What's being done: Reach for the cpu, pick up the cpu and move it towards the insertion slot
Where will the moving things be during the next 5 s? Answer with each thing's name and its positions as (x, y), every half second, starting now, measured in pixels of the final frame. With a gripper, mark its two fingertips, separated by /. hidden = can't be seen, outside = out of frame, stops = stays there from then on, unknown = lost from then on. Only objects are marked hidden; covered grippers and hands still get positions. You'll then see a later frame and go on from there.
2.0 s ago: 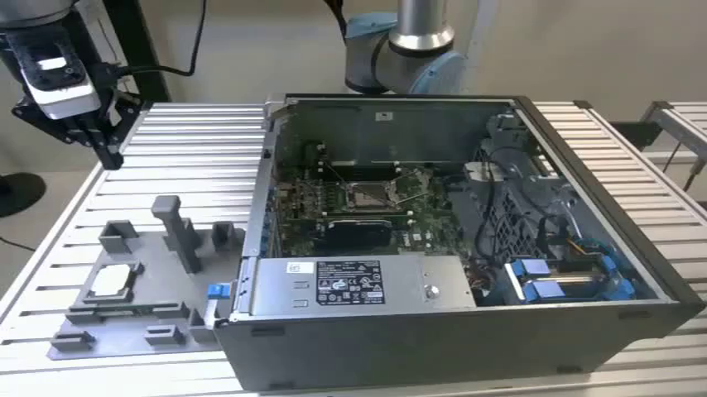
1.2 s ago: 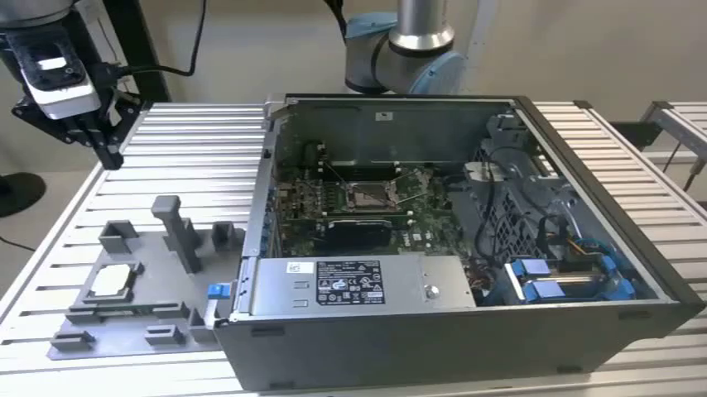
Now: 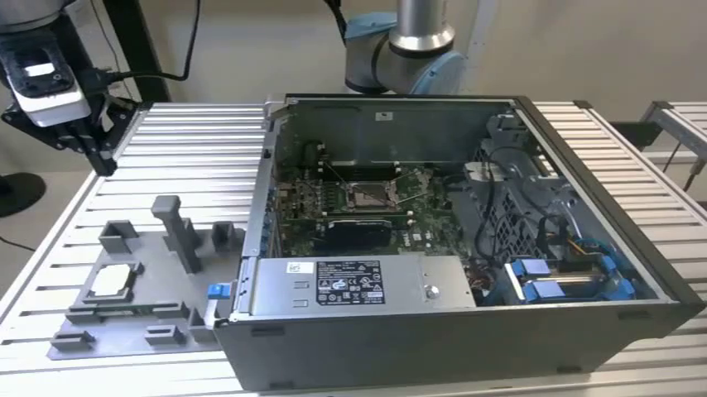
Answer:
gripper: (108, 171)/(108, 171) (98, 178)/(98, 178) (86, 184)/(86, 184) (75, 192)/(75, 192) (71, 194)/(71, 194) (71, 194)/(71, 194) (106, 185)/(22, 187) stops

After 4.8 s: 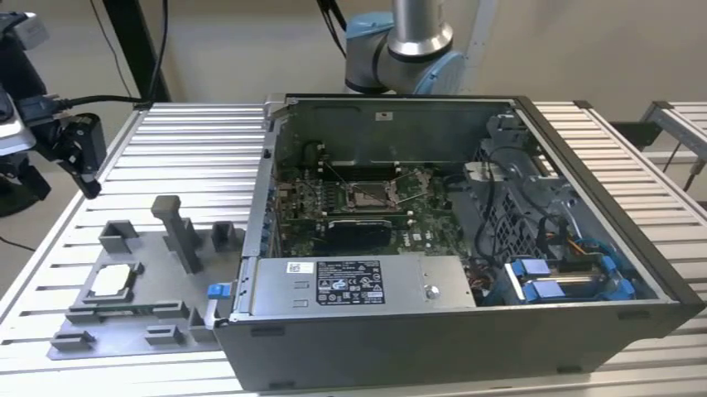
gripper: (107, 187)/(23, 190) (109, 190)/(26, 193) (110, 193)/(28, 196) (112, 196)/(30, 199) (113, 199)/(33, 202) (115, 201)/(35, 204) (116, 204)/(37, 207) (118, 207)/(39, 210) (119, 209)/(41, 212) (121, 212)/(43, 215) (121, 215)/(44, 218)

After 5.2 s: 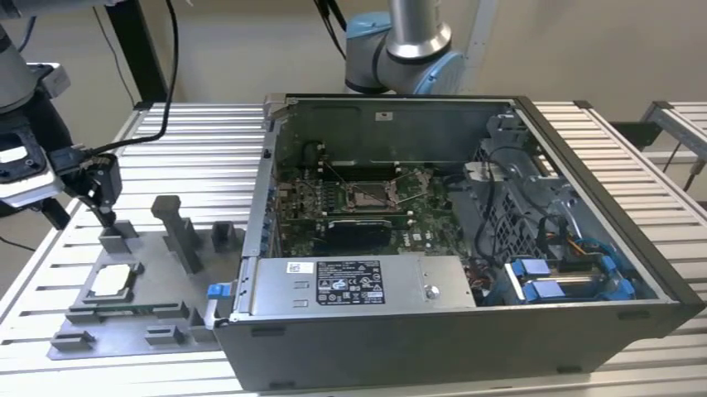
gripper: (121, 216)/(44, 220) (121, 220)/(45, 223) (122, 225)/(46, 228) (123, 229)/(48, 232) (124, 233)/(49, 236) (125, 236)/(51, 240) (127, 239)/(54, 243) (128, 244)/(56, 247) (130, 248)/(59, 252) (132, 252)/(61, 255) (134, 254)/(64, 258)

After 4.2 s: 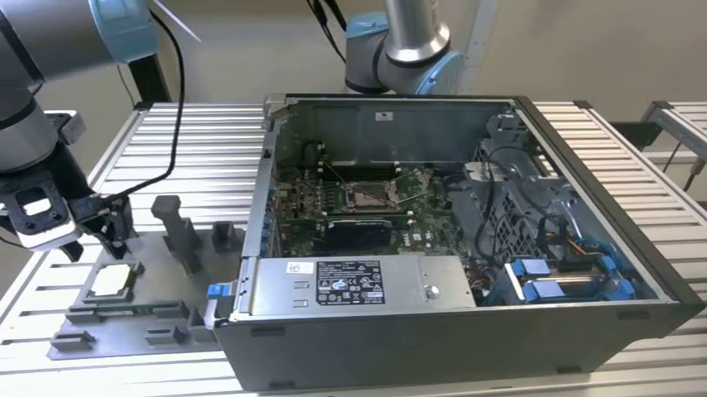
gripper: (131, 249)/(60, 253) (133, 253)/(62, 257) (134, 255)/(65, 259) (136, 258)/(67, 262) (137, 261)/(69, 265) (139, 263)/(71, 267) (140, 266)/(73, 270) (139, 267)/(72, 272) (139, 269)/(72, 273) stops

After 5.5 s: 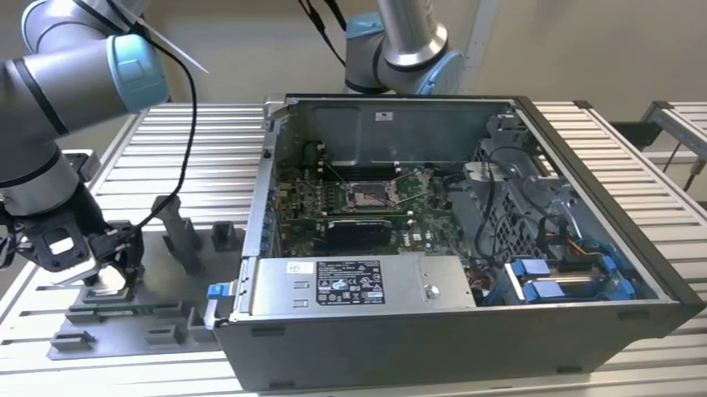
silver square CPU: (110, 279) (110, 279) (110, 278) (109, 278) (108, 276) (106, 275) (105, 274) (104, 272) (102, 271) (100, 268) (97, 264)
gripper: (140, 273)/(74, 278) (130, 276)/(88, 279) (112, 280)/(112, 280) (111, 279)/(111, 279) (109, 276)/(109, 276) (108, 276)/(108, 276) (108, 275)/(108, 275) (107, 274)/(107, 274) (106, 273)/(106, 273) (105, 271)/(105, 271) (103, 269)/(103, 269)

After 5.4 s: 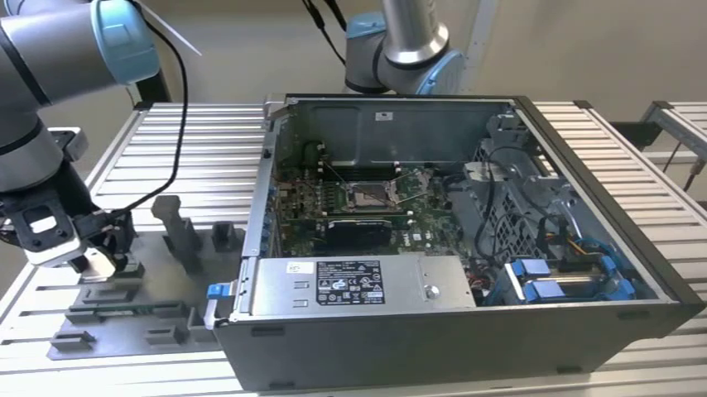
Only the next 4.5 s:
silver square CPU: (96, 262) (95, 261) (93, 259) (92, 258) (91, 257) (90, 256) (89, 254) stops
gripper: (102, 267)/(102, 267) (101, 266)/(101, 266) (99, 264)/(99, 264) (98, 262)/(98, 262) (97, 261)/(97, 261) (96, 259)/(96, 259) stops

